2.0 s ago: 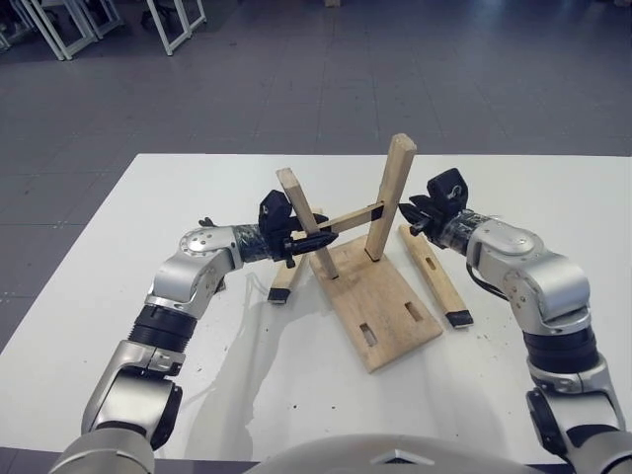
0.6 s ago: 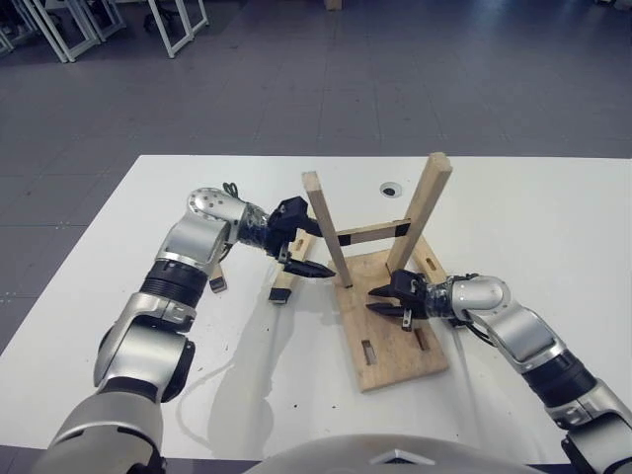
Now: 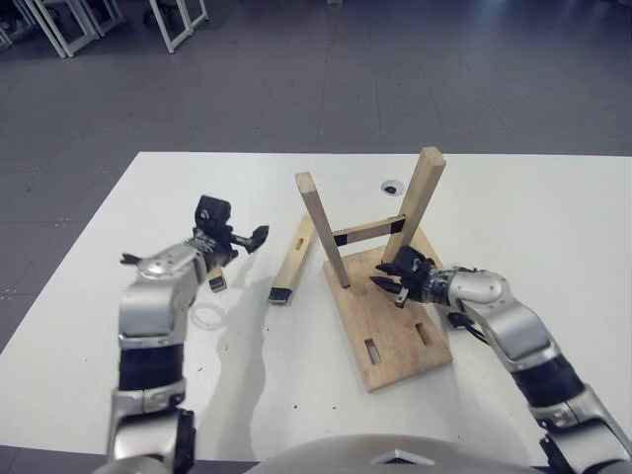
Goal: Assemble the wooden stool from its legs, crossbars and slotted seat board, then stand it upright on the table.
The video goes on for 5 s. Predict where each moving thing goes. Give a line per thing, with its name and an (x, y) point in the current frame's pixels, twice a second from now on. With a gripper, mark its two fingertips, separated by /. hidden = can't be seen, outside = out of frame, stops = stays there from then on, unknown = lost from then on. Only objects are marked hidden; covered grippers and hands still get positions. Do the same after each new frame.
slotted wooden seat board: (385, 315) (385, 315) (384, 314) (386, 314) (394, 312) (402, 310) (410, 311) stops
wooden stool leg: (324, 231) (324, 231) (324, 232) (326, 232) (338, 229) (348, 227) (356, 228) stops
wooden stool leg: (413, 210) (411, 211) (410, 212) (411, 213) (421, 209) (430, 207) (437, 208) stops
wooden crossbar with black ends: (369, 230) (369, 230) (368, 231) (369, 231) (380, 228) (390, 226) (399, 227) stops
wooden crossbar with black ends: (208, 267) (207, 267) (206, 268) (218, 253) (278, 172) (328, 106) (331, 98) (371, 122) (468, 194) (456, 230) (449, 234)
left gripper: (221, 222)/(269, 226) (212, 242)/(251, 245) (202, 262)/(233, 264) (205, 263)/(229, 265) (260, 191)/(283, 198) (303, 135)/(327, 147) (302, 144)/(334, 159) (294, 164)/(330, 180) (275, 202)/(308, 214) (275, 215)/(306, 227) (276, 219)/(307, 230)
right gripper: (369, 277)/(375, 267) (375, 270)/(382, 260) (381, 263)/(389, 253) (379, 240)/(388, 230) (343, 150)/(354, 144) (317, 76)/(329, 73) (326, 63)/(338, 58) (369, 88)/(383, 82) (465, 171)/(480, 168) (452, 211)/(466, 206) (444, 216)/(458, 211)

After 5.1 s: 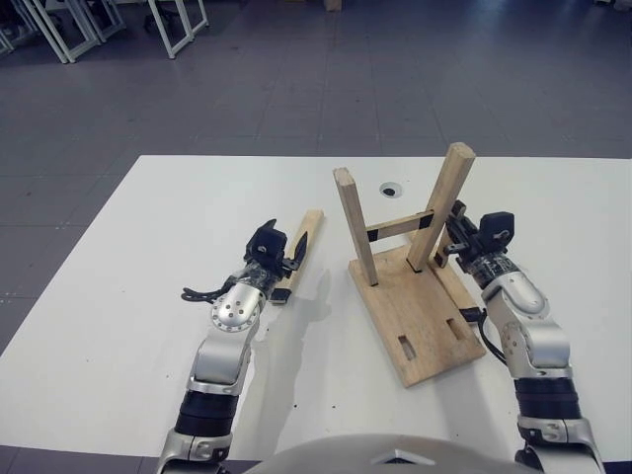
wooden crossbar with black ends: (449, 234) (473, 243) (496, 252) (499, 253) (497, 253) (495, 253) (494, 253) (493, 254) (520, 228) (542, 141) (485, 91)
wooden stool leg: (442, 275) (461, 280) (479, 285) (483, 286) (483, 286) (483, 286) (481, 287) (480, 287) (502, 261) (485, 179) (386, 131)
left gripper: (276, 219)/(307, 231) (280, 223)/(311, 234) (284, 226)/(314, 237) (286, 227)/(317, 238) (289, 228)/(319, 239) (290, 229)/(321, 240) (288, 232)/(319, 242) (287, 235)/(317, 245) (271, 232)/(302, 240) (286, 224)/(310, 229) (345, 228)/(359, 230)
right gripper: (444, 216)/(458, 211) (470, 227)/(484, 225) (496, 238)/(510, 238) (502, 213)/(524, 214) (505, 179)/(535, 179) (504, 165)/(541, 165) (489, 232)/(528, 230) (475, 298)/(515, 294) (494, 284)/(527, 282) (491, 230)/(516, 229) (424, 218)/(443, 213)

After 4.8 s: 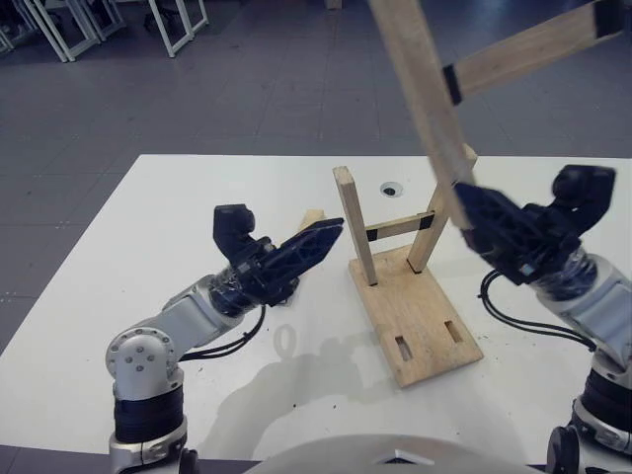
slotted wooden seat board: (413, 312) (413, 312) (413, 312) (413, 312) (412, 311) (412, 309) (393, 286) (387, 282) (387, 282) (376, 271) (370, 275)
wooden stool leg: (357, 227) (357, 227) (357, 227) (357, 227) (356, 227) (354, 227) (332, 210) (318, 210) (319, 210) (312, 198) (315, 195)
wooden stool leg: (439, 209) (439, 209) (439, 209) (439, 209) (438, 209) (435, 208) (407, 187) (389, 184) (391, 184) (383, 175) (391, 181)
wooden crossbar with black ends: (399, 227) (399, 227) (399, 227) (399, 227) (398, 226) (396, 225) (372, 206) (357, 205) (359, 205) (351, 194) (354, 196)
wooden crossbar with black ends: (535, 49) (410, 154) (397, 191) (398, 234) (410, 261) (423, 276) (402, 253) (395, 249) (397, 248) (397, 243) (392, 263)
wooden stool leg: (427, 94) (326, 187) (328, 226) (340, 260) (355, 281) (369, 295) (353, 273) (347, 273) (349, 271) (350, 262) (339, 271)
left gripper: (333, 219)/(345, 220) (364, 240)/(380, 244) (362, 249)/(377, 254) (366, 268)/(383, 279) (375, 286)/(394, 301) (384, 298)/(406, 314) (368, 276)/(389, 291) (365, 275)/(385, 290) (365, 274)/(386, 289) (358, 267)/(380, 280) (351, 275)/(367, 294)
right gripper: (453, 185)/(473, 186) (381, 269)/(397, 255) (373, 297)/(387, 276) (440, 315)/(459, 292) (483, 326)/(505, 299) (478, 335)/(497, 303) (450, 329)/(469, 297) (419, 278)/(444, 255) (419, 286)/(444, 263) (419, 304)/(443, 280) (424, 296)/(450, 275)

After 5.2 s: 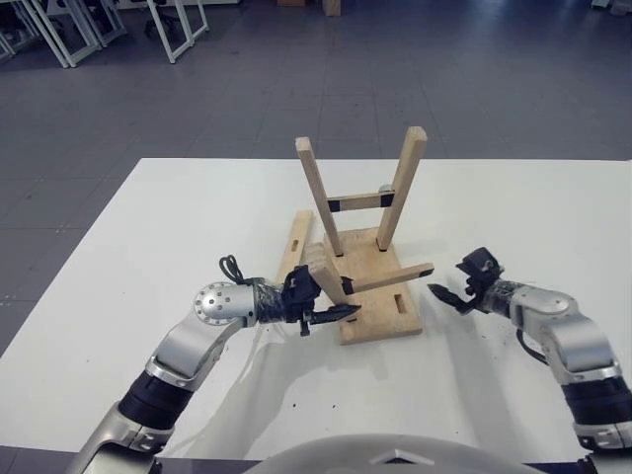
wooden stool leg: (321, 198) (329, 198) (343, 195) (339, 199) stops
wooden stool leg: (401, 189) (411, 194) (428, 198) (423, 199) stops
wooden crossbar with black ends: (360, 201) (369, 204) (384, 206) stops
wooden crossbar with black ends: (389, 278) (389, 288) (391, 294) stops
wooden stool leg: (293, 256) (293, 256) (293, 256) (293, 256) (293, 256) (291, 255) (333, 215) (374, 176) (408, 145) (422, 141) (470, 122)
left gripper: (350, 282)/(361, 307) (354, 286)/(359, 313) (358, 288)/(358, 316) (336, 308)/(334, 350) (266, 235)/(301, 252) (275, 276)/(300, 281) (293, 253)/(316, 263) (311, 230)/(331, 244) (325, 212)/(344, 230) (327, 210)/(343, 230) (326, 202)/(335, 224)
right gripper: (428, 284)/(455, 266) (421, 259)/(449, 237) (394, 303)/(408, 270) (386, 315)/(397, 278) (418, 282)/(445, 260) (436, 245)/(475, 229) (414, 208)/(436, 201) (391, 171)/(397, 173) (372, 146)/(366, 152) (380, 152)/(379, 151) (427, 127)/(433, 129)

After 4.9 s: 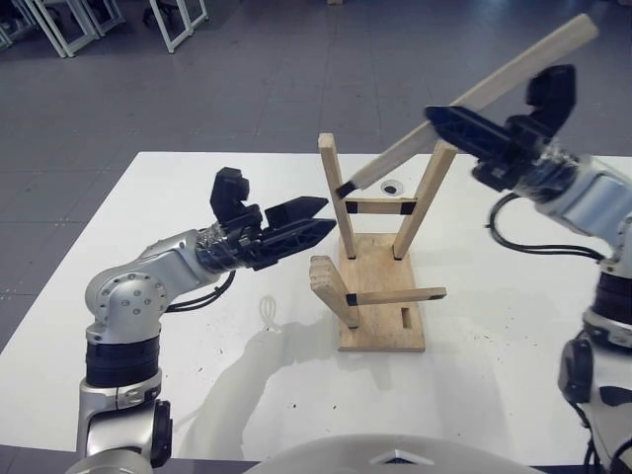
slotted wooden seat board: (379, 290) (379, 290) (379, 290) (379, 290) (375, 289) (373, 285) (359, 275) (364, 244) stops
wooden stool leg: (339, 199) (339, 199) (339, 199) (339, 199) (334, 198) (334, 195) (337, 181) (361, 153) stops
wooden stool leg: (423, 199) (423, 199) (423, 199) (423, 199) (418, 198) (417, 195) (414, 191) (427, 173) stops
wooden crossbar with black ends: (380, 207) (380, 207) (380, 207) (380, 207) (375, 206) (374, 203) (374, 194) (391, 170) stops
wooden crossbar with black ends: (395, 295) (395, 295) (395, 295) (395, 295) (392, 292) (387, 287) (358, 271) (352, 228) stops
wooden stool leg: (334, 290) (334, 290) (334, 290) (334, 290) (330, 287) (324, 282) (300, 254) (307, 205) stops
wooden stool leg: (468, 105) (477, 190) (485, 276) (480, 286) (471, 286) (450, 277) (414, 271) (395, 234) stops
left gripper: (329, 200)/(337, 222) (315, 210)/(330, 231) (302, 220)/(324, 240) (301, 223)/(324, 243) (302, 224)/(327, 245) (304, 223)/(329, 243) (260, 198)/(292, 205) (238, 144)/(291, 143) (346, 167)/(398, 174) (354, 189)/(390, 190) (328, 40)/(374, 39)
right gripper: (425, 109)/(432, 114) (436, 201)/(439, 191) (447, 294)/(447, 269) (444, 303)/(442, 276) (436, 307)/(434, 278) (419, 300)/(417, 274) (384, 290)/(389, 266) (369, 250)/(382, 230) (367, 246)/(381, 227) (367, 246)/(381, 227) (372, 250)/(383, 229)

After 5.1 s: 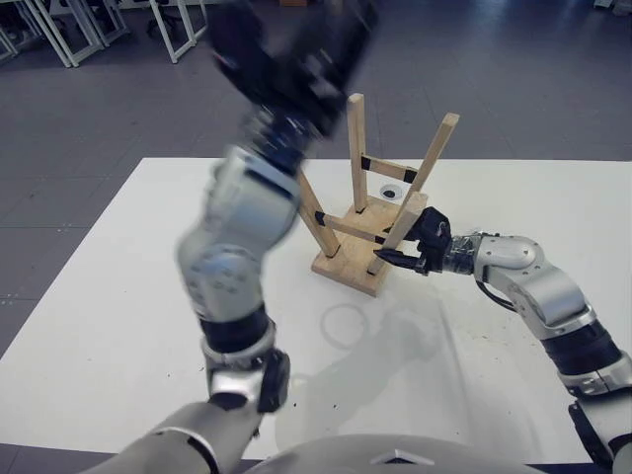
slotted wooden seat board: (364, 244) (368, 247) (375, 250) (373, 254) (357, 248) (357, 247) (357, 247) (361, 245) (373, 239) (371, 240) (361, 245)
wooden stool leg: (358, 153) (357, 157) (360, 159) (352, 164) (329, 161) (331, 159) (331, 159) (339, 157) (371, 147) (359, 152) (297, 178)
wooden stool leg: (425, 171) (427, 171) (432, 171) (426, 172) (402, 166) (405, 163) (405, 163) (412, 164) (438, 166) (431, 165) (395, 159)
wooden crossbar with black ends: (389, 169) (390, 171) (394, 172) (387, 176) (365, 171) (367, 169) (367, 169) (374, 168) (403, 163) (403, 167) (406, 187)
wooden crossbar with black ends: (353, 228) (363, 233) (376, 238) (378, 246) (361, 241) (362, 239) (362, 239) (362, 236) (362, 223) (353, 220) (308, 204)
wooden stool leg: (308, 206) (316, 214) (327, 221) (327, 230) (310, 229) (311, 227) (312, 227) (314, 222) (320, 199) (320, 205) (320, 232)
wooden stool leg: (398, 233) (413, 235) (426, 239) (430, 244) (412, 237) (415, 235) (415, 235) (413, 234) (407, 228) (411, 224) (433, 202)
left gripper: (321, 2)/(370, 0) (206, 194)/(243, 195) (274, 194)/(301, 207) (304, 213)/(327, 231) (290, 221)/(312, 238) (288, 227)/(313, 240) (284, 230)/(311, 242) (282, 233)/(310, 243) (269, 231)/(300, 238) (211, 215)/(246, 217) (202, 169)/(239, 179)
right gripper: (373, 251)/(383, 230) (387, 255)/(394, 232) (399, 259)/(405, 236) (403, 265)/(406, 242) (387, 262)/(391, 236) (393, 272)/(405, 234) outside outside (419, 129)/(448, 131) (427, 202)/(453, 189) (402, 249)/(419, 230)

